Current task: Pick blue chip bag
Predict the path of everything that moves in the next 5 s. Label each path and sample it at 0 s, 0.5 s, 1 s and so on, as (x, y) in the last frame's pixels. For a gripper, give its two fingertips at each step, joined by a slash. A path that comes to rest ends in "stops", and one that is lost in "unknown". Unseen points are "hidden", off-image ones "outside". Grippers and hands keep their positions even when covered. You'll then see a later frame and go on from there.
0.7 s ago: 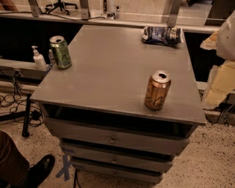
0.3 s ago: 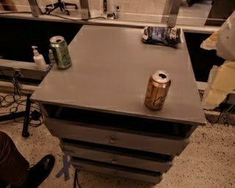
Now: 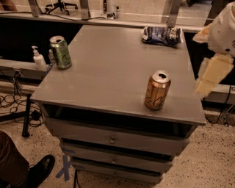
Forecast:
robot gripper with yellow fingers: (199, 96)/(193, 39) (181, 76)/(179, 25) (169, 62)/(172, 17) (163, 55)/(170, 14) (161, 52)/(172, 17) (163, 51)/(174, 26) (164, 47)/(173, 30) (164, 43)/(170, 31) (162, 43)/(167, 32) (162, 43)/(167, 33) (166, 40)/(169, 33)

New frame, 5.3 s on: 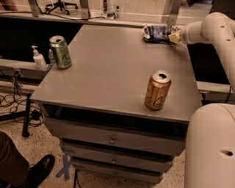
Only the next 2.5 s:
blue chip bag: (162, 34) (161, 34) (158, 32) (153, 29) (150, 24) (138, 23)
robot gripper with yellow fingers: (169, 37)/(170, 34) (170, 36)/(171, 33) (168, 32)/(169, 29) (165, 27)/(166, 24) (163, 20)/(164, 17) (154, 17)/(155, 14)

